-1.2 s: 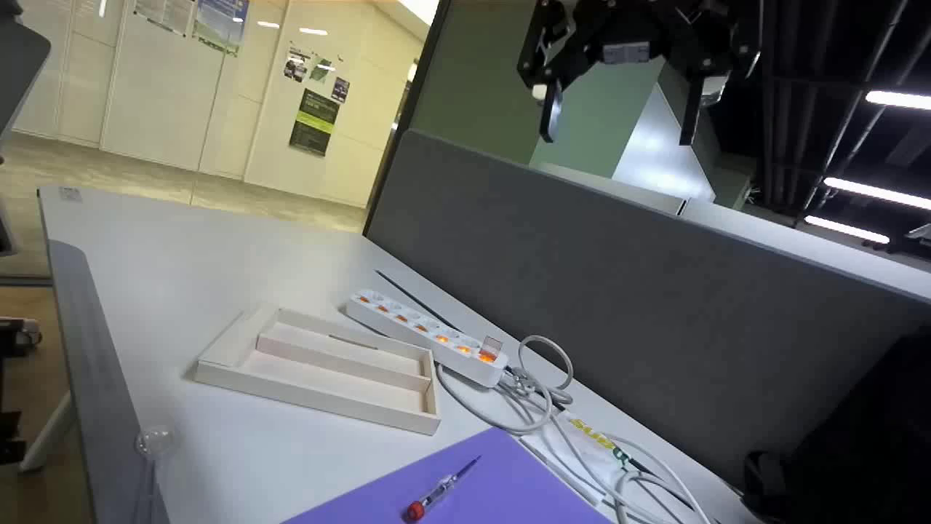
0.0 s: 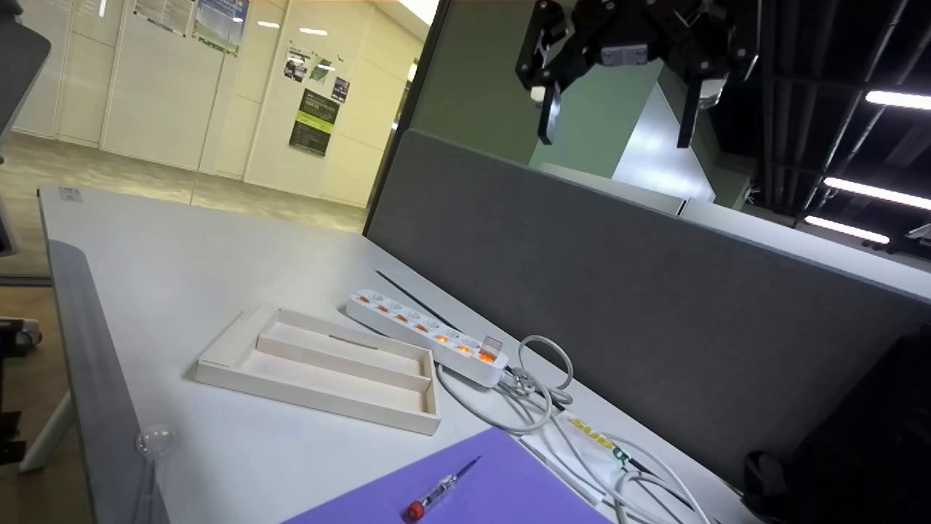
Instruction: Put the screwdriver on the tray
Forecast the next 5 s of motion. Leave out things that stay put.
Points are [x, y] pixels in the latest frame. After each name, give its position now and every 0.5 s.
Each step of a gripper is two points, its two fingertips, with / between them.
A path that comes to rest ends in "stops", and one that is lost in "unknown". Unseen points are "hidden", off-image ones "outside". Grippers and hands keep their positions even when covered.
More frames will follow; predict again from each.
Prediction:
screwdriver with red cap: [439, 491] [439, 491] [439, 491] [439, 491] [439, 491] [439, 491] [439, 491] [438, 489] [436, 476] [445, 419] [429, 362]
gripper: [680, 143]/[553, 140] [648, 224]/[540, 209] [554, 319]/[469, 277] [529, 418]/[441, 368] [531, 455]/[439, 405] [511, 459]/[432, 409] [466, 523]/[397, 463] outside/[400, 486] [427, 503]/[416, 491] [446, 438]/[435, 429] [426, 367]/[416, 361]

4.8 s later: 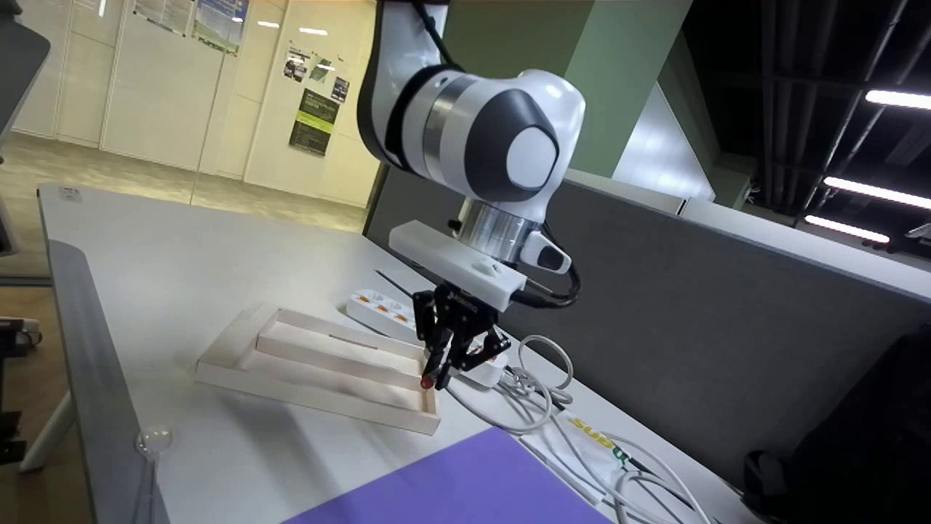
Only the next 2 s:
screwdriver with red cap: [442, 368] [408, 352] [401, 379] [401, 386] [403, 386]
gripper: [441, 387]/[431, 380] [403, 366]/[394, 360] [396, 394]/[386, 388] [397, 402]/[387, 396] [413, 406]/[377, 386]

